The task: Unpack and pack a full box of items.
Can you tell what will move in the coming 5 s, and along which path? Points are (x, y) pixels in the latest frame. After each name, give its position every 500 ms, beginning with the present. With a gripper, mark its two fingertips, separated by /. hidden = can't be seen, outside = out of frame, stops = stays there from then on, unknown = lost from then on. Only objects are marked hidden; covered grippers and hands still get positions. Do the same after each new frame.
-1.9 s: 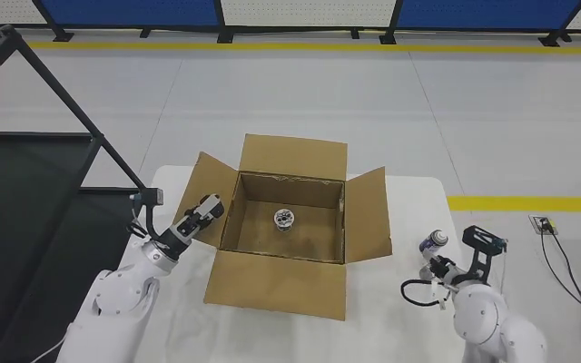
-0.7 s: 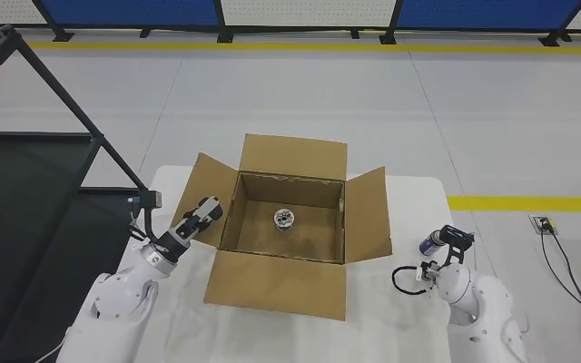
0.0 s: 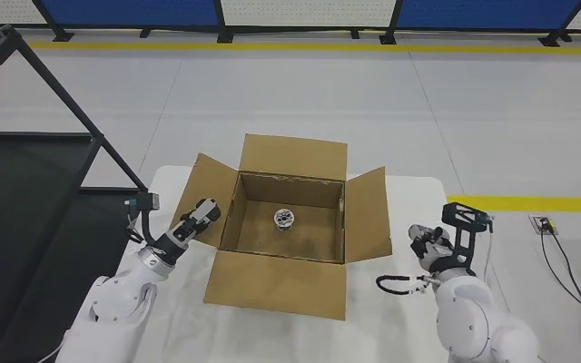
small metal cylindrical part: (423, 237) (347, 204) (283, 216) hidden hidden hidden hidden hidden hidden (284, 238) (284, 238)
robot's left gripper: (214, 204)/(211, 201) (202, 208)/(196, 206) (192, 213)/(183, 211) (191, 212)/(182, 209) (190, 211)/(180, 208) (190, 209)/(180, 206) (189, 209)/(179, 206) (189, 210)/(180, 207) (190, 210)/(181, 207) (192, 208)/(183, 205) (195, 206)/(188, 202)
robot's right gripper: (415, 227)/(429, 231) (341, 200)/(356, 200) (284, 206)/(297, 203) (279, 227)/(291, 223) (273, 230)/(284, 226) (276, 234)/(286, 230) (277, 235)/(288, 230) (273, 237)/(291, 230) (270, 235)/(293, 227) (266, 218)/(294, 210) (286, 212)/(340, 202)

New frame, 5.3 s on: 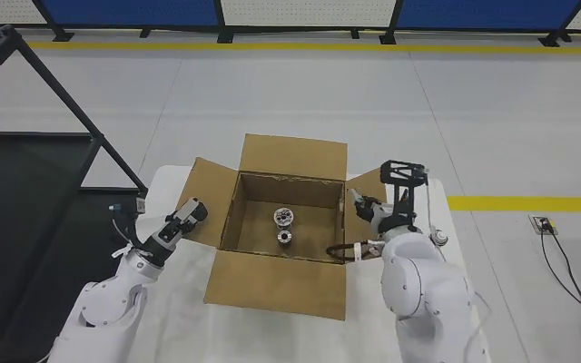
purple spray can: (433, 242) (433, 242) (433, 242) (433, 241) (424, 211) (402, 185) (339, 192) (307, 205) hidden hidden hidden
robot's left gripper: (200, 204)/(194, 200) (208, 202)/(205, 198) (210, 203)/(208, 199) (208, 204)/(206, 201) (208, 203)/(205, 200) (200, 205)/(194, 202) (193, 208)/(185, 205) stops
robot's right gripper: (345, 190)/(406, 197) (425, 206)/(477, 237) (420, 223)/(470, 250) (433, 228)/(452, 239) (432, 203)/(445, 211) (397, 169)/(412, 176) (324, 179)/(341, 180) (297, 198)/(313, 196) (298, 207)/(312, 205) (299, 210)/(312, 208) (290, 212)/(320, 208)

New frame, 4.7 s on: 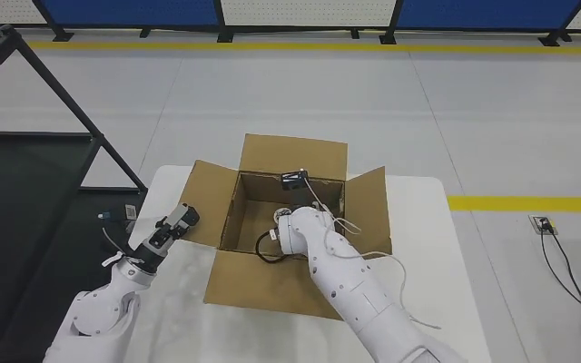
robot's left gripper: (191, 209)/(183, 206) (193, 208)/(185, 204) (195, 205)/(187, 202) (171, 198)/(160, 194) (174, 200)/(165, 197) (204, 203)/(200, 202) (235, 209)/(236, 211) (250, 211)/(255, 212) (258, 212)/(265, 211) (264, 214)/(272, 211) (266, 216)/(275, 212)
robot's right gripper: (298, 211)/(312, 209) (282, 211)/(327, 205) (276, 204)/(329, 200) (312, 192)/(362, 197) (371, 191)/(404, 204) (369, 201)/(397, 210) (340, 217)/(370, 215) (311, 224)/(340, 217) (292, 219)/(322, 216) (290, 223)/(320, 219) (287, 228)/(317, 219)

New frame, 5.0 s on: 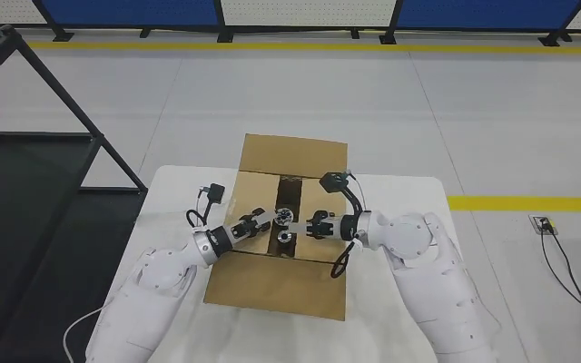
robot's left gripper: (266, 216)/(275, 212) (266, 217)/(276, 211) (265, 210)/(270, 210) (220, 211)/(211, 217) (210, 235)/(190, 241) (212, 259)/(199, 263) (212, 259)/(203, 261) (214, 273)/(207, 273) (226, 280)/(219, 285) (230, 264)/(215, 278) (231, 238)/(230, 249)
robot's right gripper: (287, 228)/(317, 219) (285, 234)/(315, 221) (288, 228)/(316, 214) (294, 230)/(322, 213) (321, 179)/(339, 179) (336, 146)/(354, 159) (338, 146)/(353, 159) (342, 143)/(358, 157) (330, 148)/(349, 163) (334, 141)/(347, 156) (334, 142)/(342, 151)

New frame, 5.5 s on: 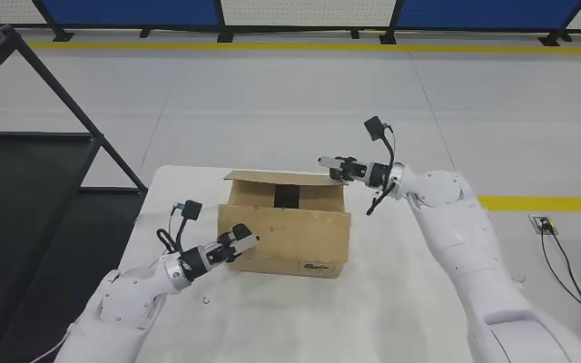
clear tape strip: (183, 211) (183, 211) (183, 211) (183, 211) (183, 211) (183, 211) (183, 211) (183, 211) (183, 211) (178, 203) (173, 192)
robot's left gripper: (248, 231)/(257, 239) (259, 222)/(277, 230) (267, 217)/(287, 225) (221, 199)/(224, 198) (193, 225)/(187, 210) (200, 229)/(192, 208) (208, 231)/(201, 210) (210, 229)/(201, 200) (207, 217)/(191, 186) (200, 200)/(172, 171) (197, 186)/(162, 158)
robot's right gripper: (319, 159)/(332, 166) (313, 165)/(325, 184) (314, 182)/(323, 203) (320, 188)/(326, 208) stops

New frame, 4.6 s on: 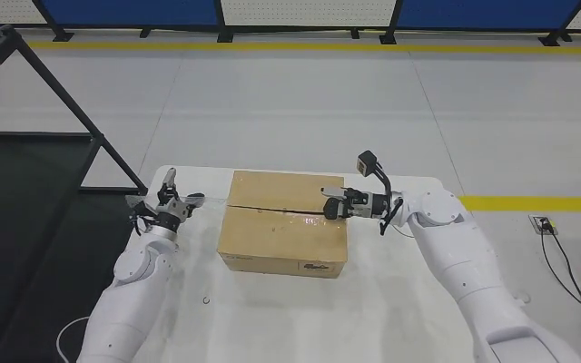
clear tape strip: (177, 201) (172, 190) (170, 179) (171, 176) (172, 174) (172, 172) (173, 172) (177, 171) (192, 171) (224, 175) (256, 179)
robot's left gripper: (200, 196)/(170, 167) (195, 185)/(159, 156) (190, 174)/(151, 147) (186, 165)/(142, 139) (182, 159)/(134, 138) (181, 160)/(131, 139) (181, 159)/(129, 140) (182, 158)/(127, 142) (200, 157)/(147, 142) (240, 158)/(201, 140) (278, 166)/(254, 149)
robot's right gripper: (323, 189)/(326, 209) (324, 189)/(327, 209) (323, 186)/(327, 207) (325, 184)/(328, 205) (329, 179)/(331, 201) (342, 187)/(331, 205) (335, 186)/(330, 211) (328, 185)/(327, 210) (330, 183)/(328, 209) (336, 183)/(334, 208) (341, 186)/(338, 211)

